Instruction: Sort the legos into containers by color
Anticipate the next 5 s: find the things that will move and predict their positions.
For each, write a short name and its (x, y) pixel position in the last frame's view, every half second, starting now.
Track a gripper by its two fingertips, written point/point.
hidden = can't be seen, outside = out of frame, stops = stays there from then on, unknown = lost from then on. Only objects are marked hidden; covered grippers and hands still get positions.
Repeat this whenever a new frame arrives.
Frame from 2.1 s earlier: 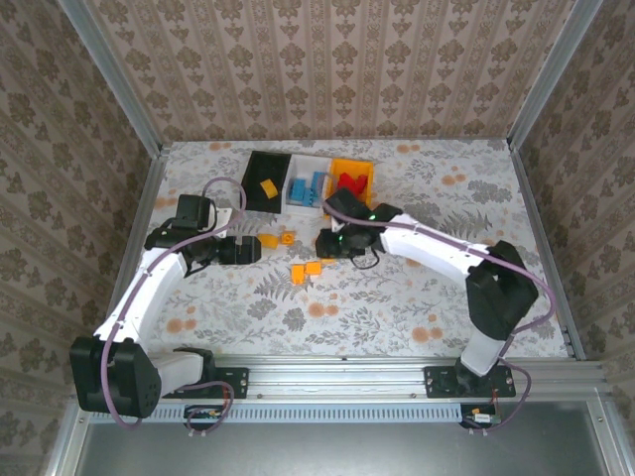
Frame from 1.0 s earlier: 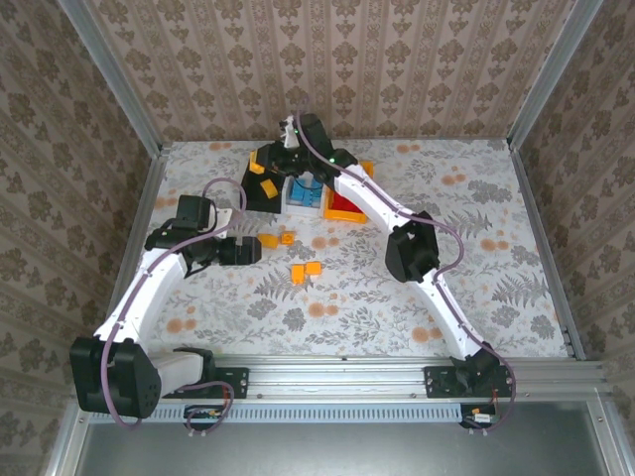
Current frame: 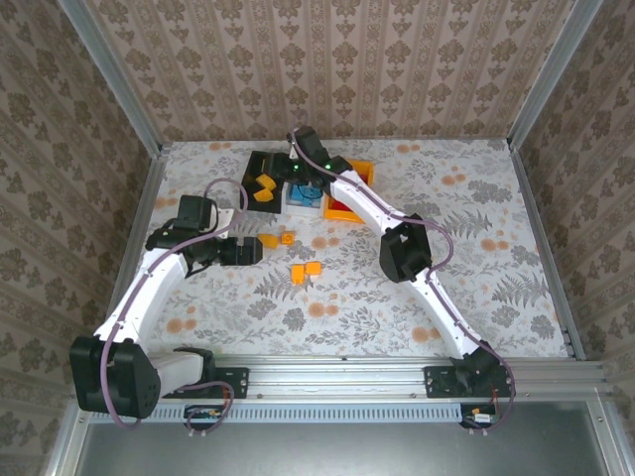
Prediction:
yellow lego brick: (298, 274) (298, 274) (298, 274) (298, 274) (298, 274) (301, 260) (304, 246) (307, 232) (283, 168) (267, 169) (272, 185)
robot's right gripper: (266, 168)/(281, 172) (295, 199)/(317, 200) (303, 271)/(325, 266) (291, 270)/(311, 265) (288, 272)/(306, 267) (288, 273)/(304, 268) (293, 273)/(303, 270) (301, 232)/(311, 233) (277, 160)/(285, 164) (265, 164)/(272, 168) (264, 161)/(279, 168)

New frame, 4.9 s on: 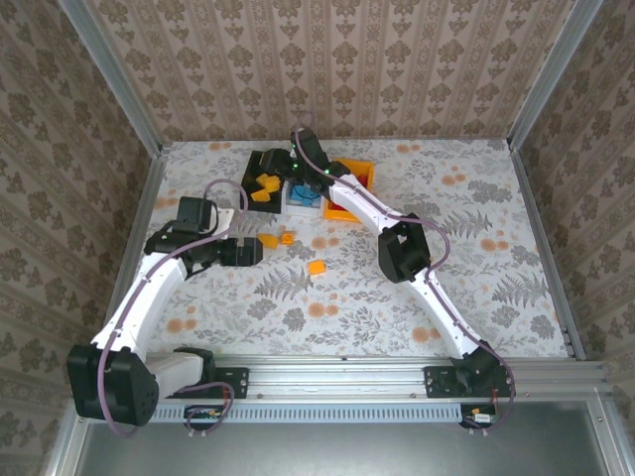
square yellow lego brick: (316, 267) (316, 267) (316, 267) (316, 267) (316, 267) (316, 267) (314, 259) (309, 239) (295, 196) (268, 168) (270, 182)
robot's right gripper: (264, 161)/(279, 169) (263, 166)/(279, 173) (288, 180)/(308, 182) (311, 234)/(334, 231) (308, 267)/(330, 259) (310, 275)/(331, 268) (309, 270)/(325, 263) (310, 263)/(323, 259) (286, 190)/(297, 193) (262, 162)/(271, 167) (264, 164)/(278, 169)

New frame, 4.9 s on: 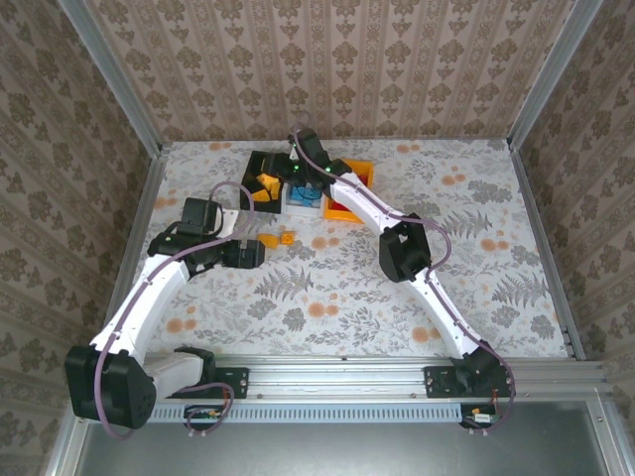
yellow lego brick with orange print: (288, 238) (288, 238) (288, 238) (288, 238) (288, 238) (288, 238) (290, 235) (284, 212) (265, 165) (270, 174) (278, 173)
robot's right gripper: (265, 167)/(278, 172) (267, 169)/(284, 174) (277, 196)/(298, 197) (278, 223)/(302, 221) (277, 231)/(301, 226) (280, 237)/(300, 233) (285, 233)/(297, 232) (278, 209)/(289, 210) (261, 159)/(272, 162) (268, 160)/(283, 166) (305, 184)/(323, 187)

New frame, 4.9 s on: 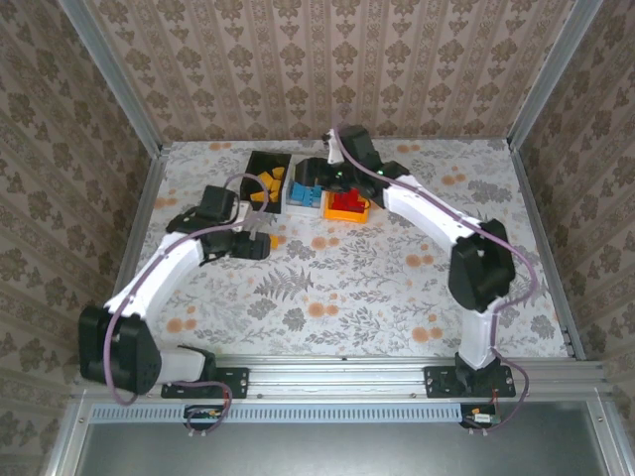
rounded yellow lego brick: (267, 240) hidden (265, 241) (261, 240) (260, 239) (256, 209) (254, 180) (258, 184) stops
robot's left gripper: (228, 244)/(262, 248) (246, 241)/(277, 245) (248, 236)/(276, 240) (250, 237)/(271, 241) (252, 237)/(269, 239) (246, 211)/(263, 211) (247, 167)/(264, 166) (252, 163)/(276, 163) (248, 165)/(277, 165) (233, 151)/(266, 152) (215, 211)/(250, 215)
robot's right gripper: (296, 175)/(314, 179) (320, 224)/(338, 227) (321, 222)/(339, 225) (321, 220)/(339, 223) (321, 221)/(339, 224) (323, 223)/(340, 227) (335, 235)/(353, 238) (343, 240)/(364, 243) (344, 239)/(366, 242) (377, 189)/(403, 191) (410, 200)/(446, 198)

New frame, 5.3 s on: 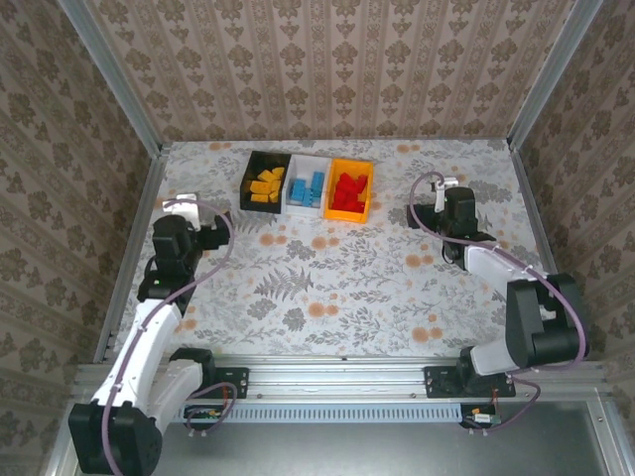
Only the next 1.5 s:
robot's left gripper: (182, 215)/(221, 212) (173, 238)/(208, 231) (187, 226)/(220, 223) (191, 224)/(225, 224)
robot's right gripper: (415, 207)/(450, 204) (416, 213)/(449, 211) (416, 213)/(450, 211) (419, 229)/(453, 227)

